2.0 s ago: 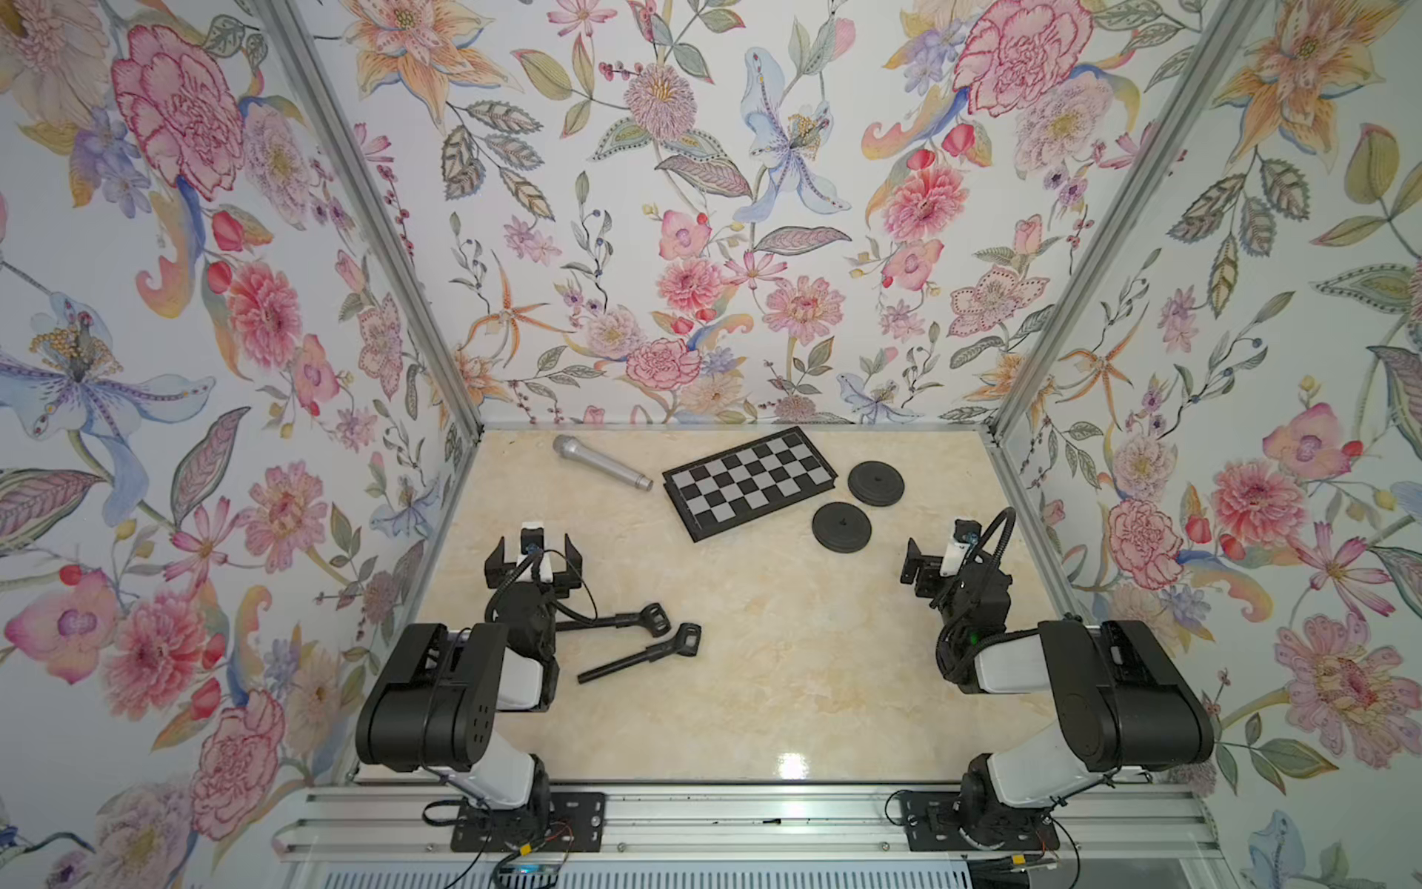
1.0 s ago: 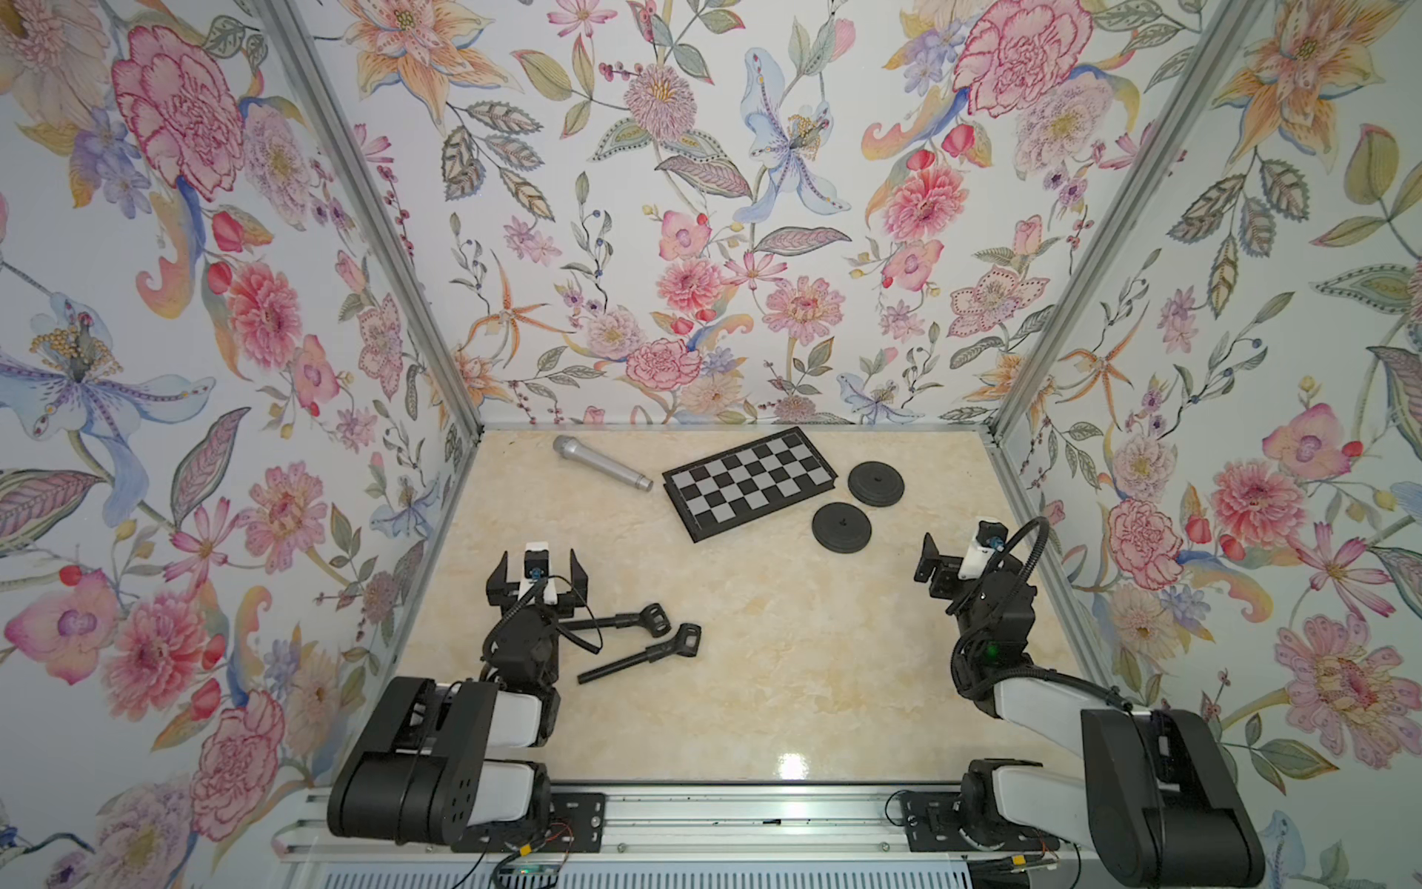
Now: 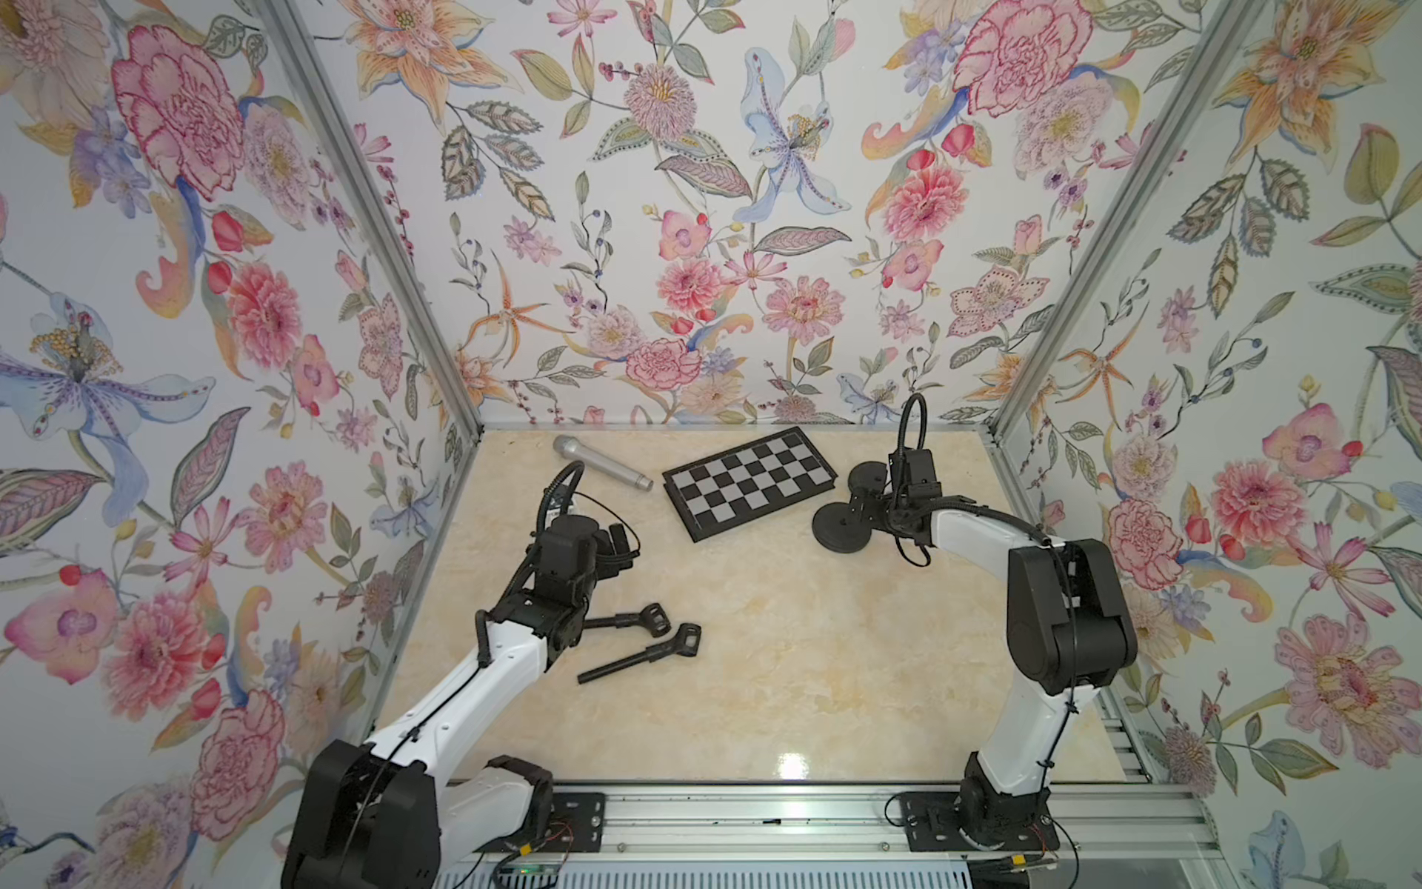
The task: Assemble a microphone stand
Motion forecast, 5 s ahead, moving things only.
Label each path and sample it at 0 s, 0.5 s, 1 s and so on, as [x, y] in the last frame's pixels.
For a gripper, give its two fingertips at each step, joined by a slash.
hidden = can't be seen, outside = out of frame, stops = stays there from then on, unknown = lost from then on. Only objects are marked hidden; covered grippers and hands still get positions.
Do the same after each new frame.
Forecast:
black round stand base: [840, 527] [840, 527] [838, 518] [802, 565] [755, 616] [753, 629] stops
black stand pole with clip: [647, 653] [647, 653] [647, 653] [647, 653] [647, 653] [647, 653] [647, 653] [647, 653] [675, 620] [715, 618] [742, 620]
robot's left gripper: [562, 539]/[618, 526] [621, 554]/[675, 557] [616, 536]/[673, 541] [596, 539]/[655, 538] [584, 548]/[641, 539] [552, 547]/[606, 529] [552, 554]/[605, 537] [561, 546]/[613, 531] [604, 530]/[649, 529] [688, 511]/[724, 565] [705, 569]/[710, 619]
robot's right gripper: [852, 506]/[900, 517] [845, 521]/[888, 530] [842, 513]/[883, 521] [824, 544]/[866, 544] [757, 611]/[799, 596] [721, 620]/[751, 583] [687, 669]/[698, 620] [682, 654]/[688, 627] [707, 640]/[716, 618] [769, 609]/[784, 598] [770, 643]/[784, 639]

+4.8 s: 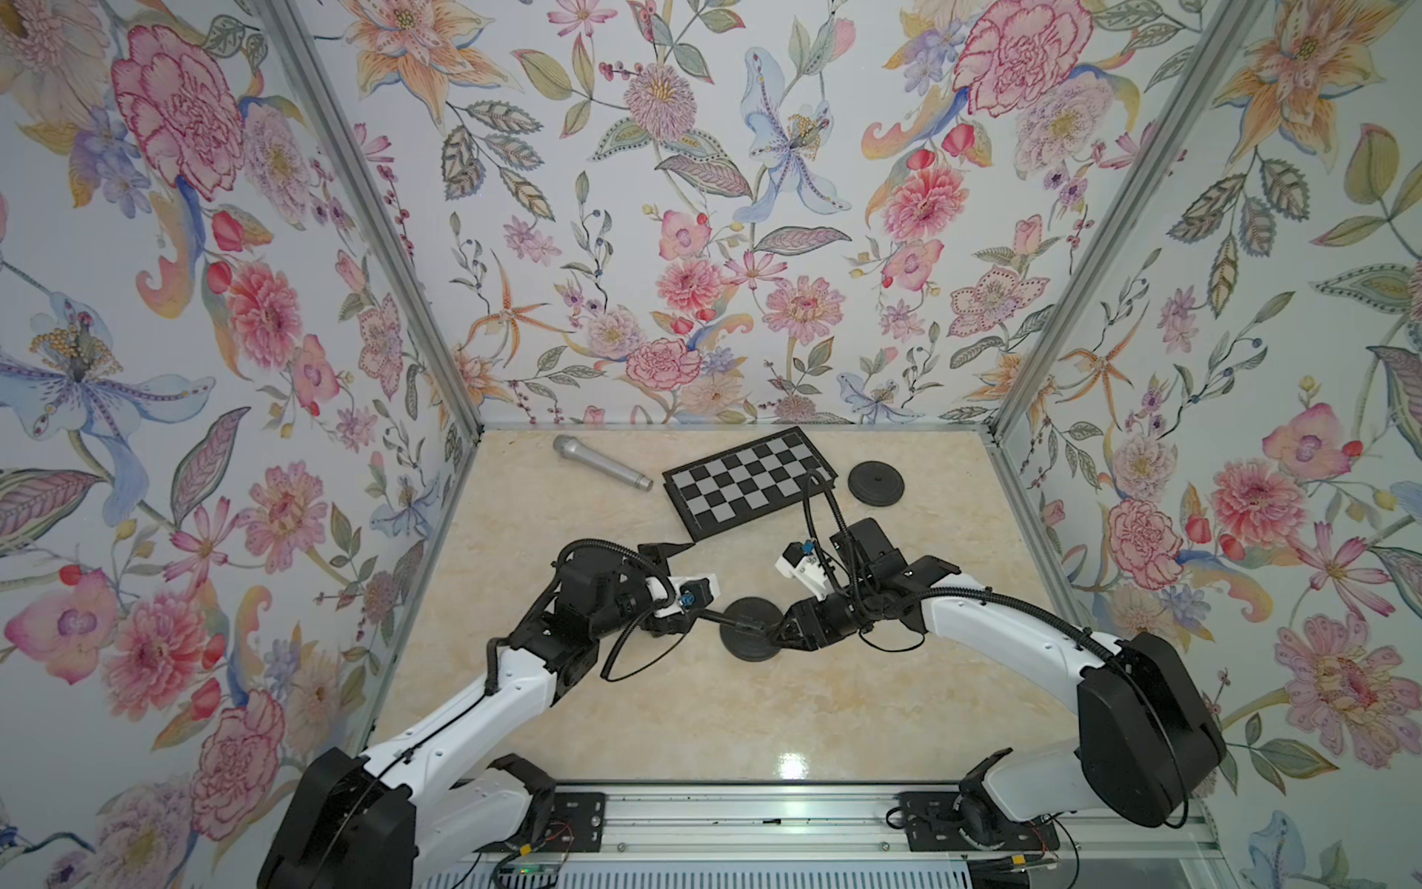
black stand pole with clip: [740, 622] [744, 617] [749, 611] [764, 565] [759, 549] [753, 547] [752, 560] [759, 569] [761, 581] stops
robot's left gripper: [696, 547]/[709, 598] [710, 587]/[711, 627] [717, 608]/[716, 617] [752, 569]/[755, 578] [761, 553]/[764, 560] [764, 559]/[766, 566] [750, 564]/[761, 586] [728, 585]/[747, 621] [724, 593]/[743, 631] [725, 595]/[743, 631] [739, 591]/[754, 624]
robot's right gripper: [770, 641]/[785, 636] [767, 627]/[781, 624] [769, 623]/[785, 619] [815, 568]/[835, 548] [776, 584]/[798, 550] [752, 542]/[770, 522] [740, 541]/[749, 531] [749, 570]/[758, 560] [750, 584]/[759, 573] stops

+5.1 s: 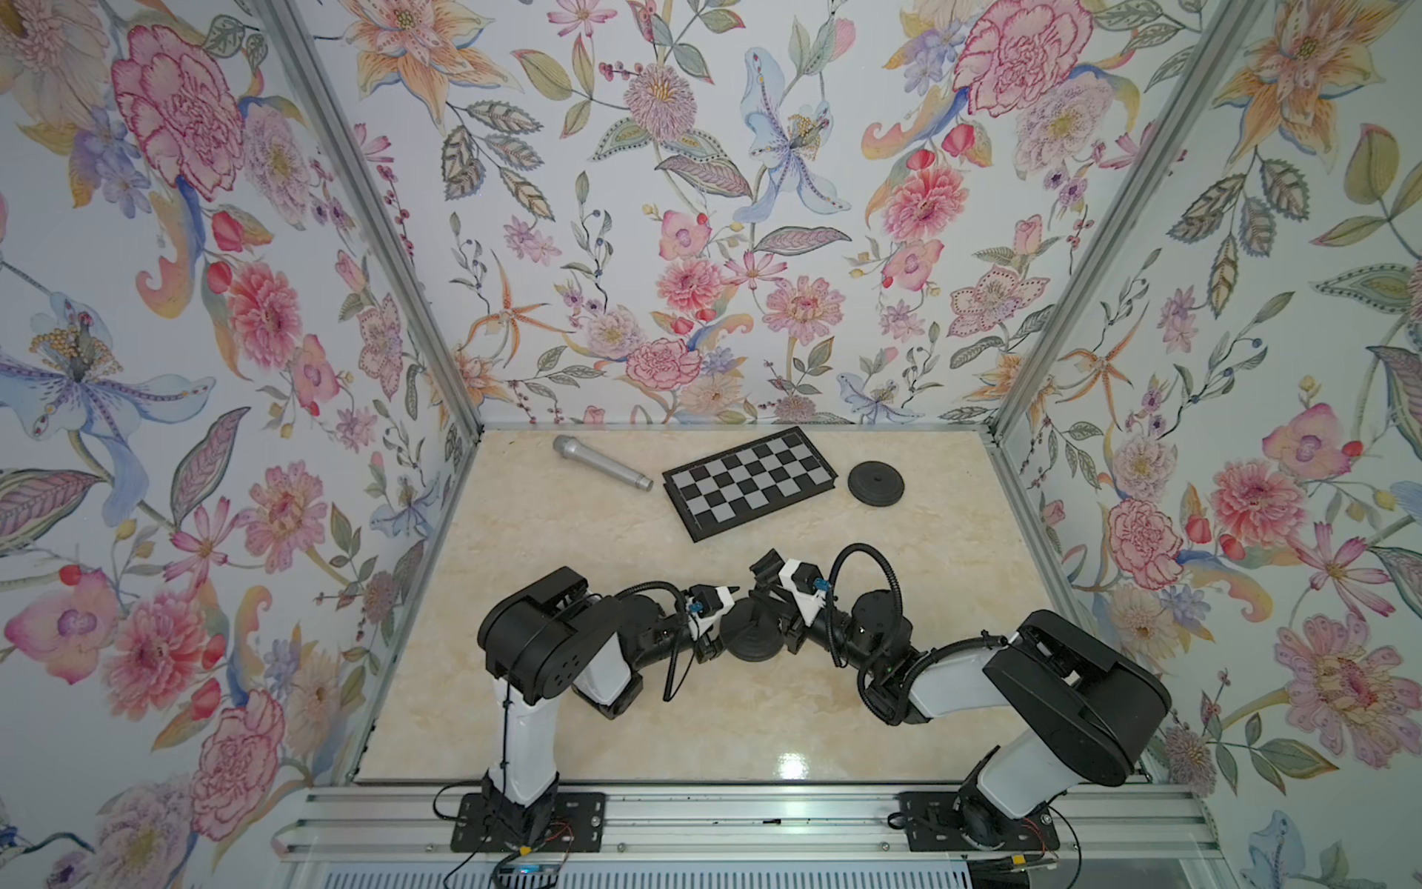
robot's left gripper: [741, 590]/[756, 622] [752, 593]/[762, 616] [757, 603]/[760, 610] [757, 601]/[764, 620] [768, 595]/[772, 604] stops

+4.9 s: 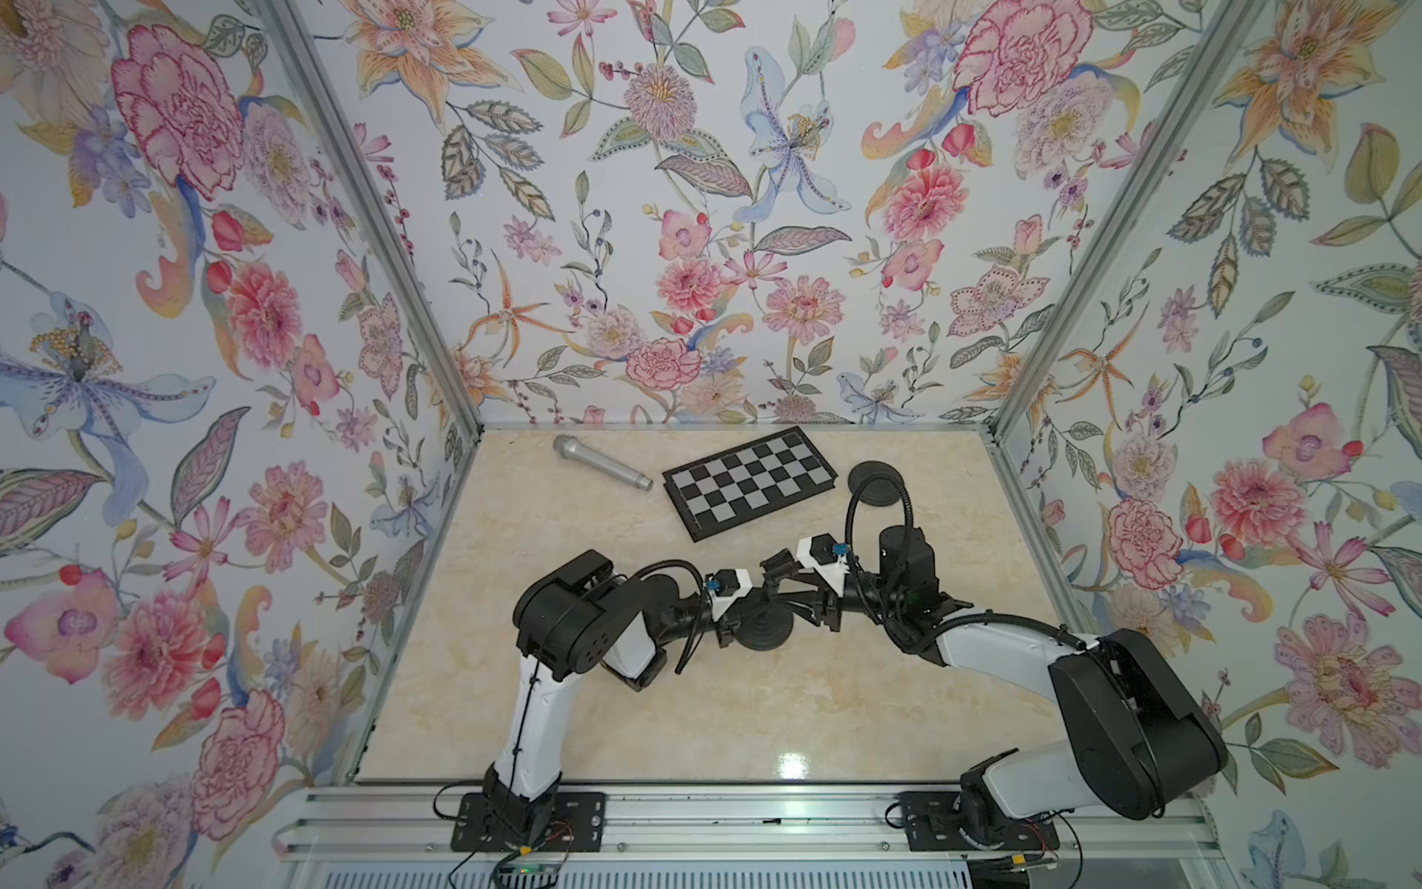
robot's right gripper: [771, 597]/[776, 573] [764, 578]/[767, 566] [760, 568]/[768, 559] [769, 583]/[778, 561] [759, 567]/[764, 557] [749, 581]/[762, 565] [758, 577]/[764, 551] [753, 573]/[756, 561] [747, 566]/[757, 556] [750, 574]/[756, 549] [745, 575]/[749, 563]

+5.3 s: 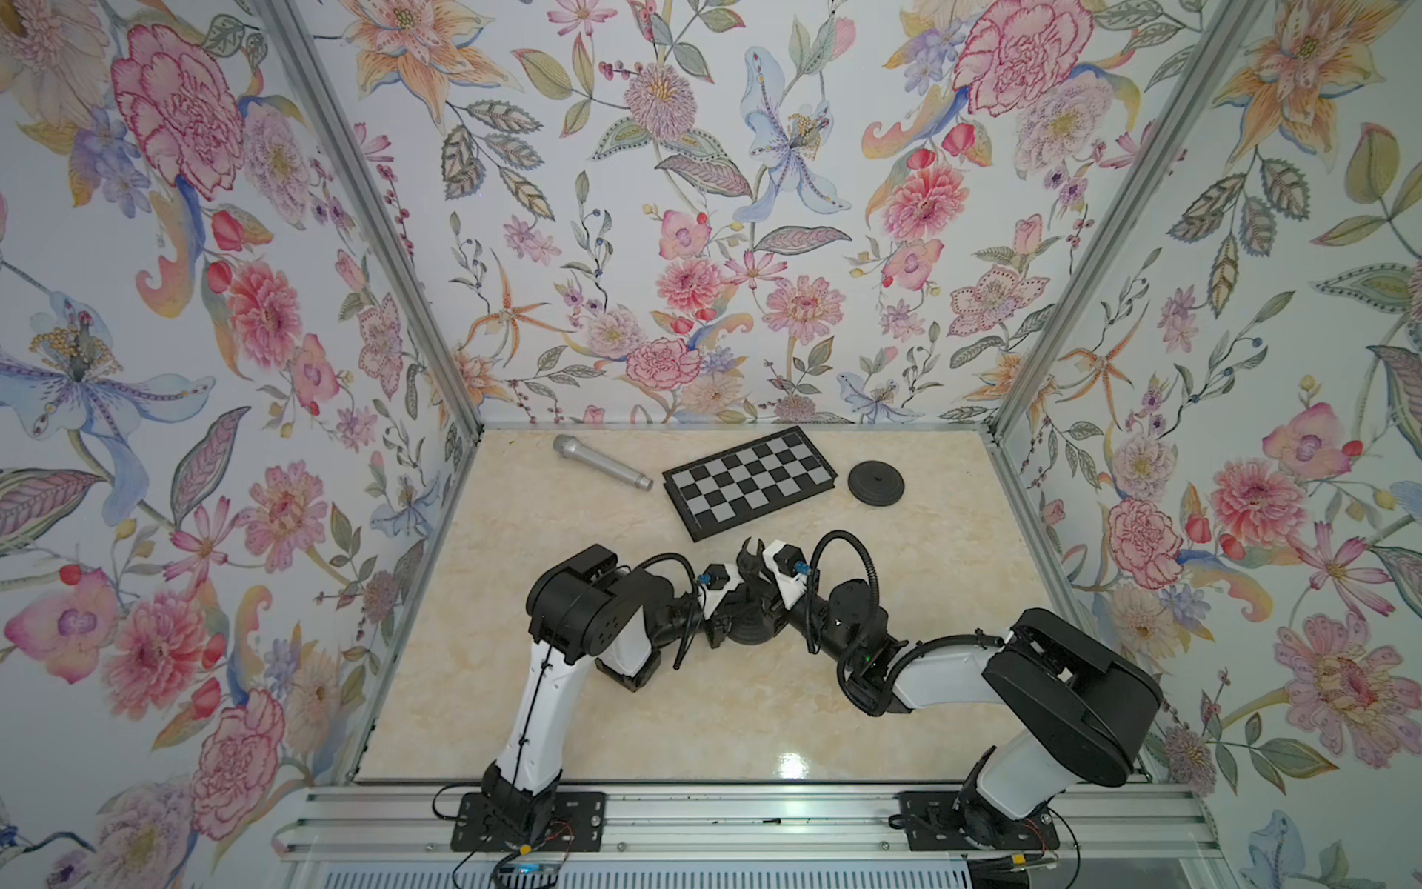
robot's right gripper: [740, 570]/[750, 561] [742, 588]/[753, 567] [750, 579]/[755, 567] [746, 571]/[757, 563] [748, 591]/[769, 566] [749, 567]/[754, 557] [747, 560]/[758, 554] [763, 593]/[781, 565] [756, 571]/[765, 545] [755, 565]/[759, 555] [757, 575]/[765, 566]

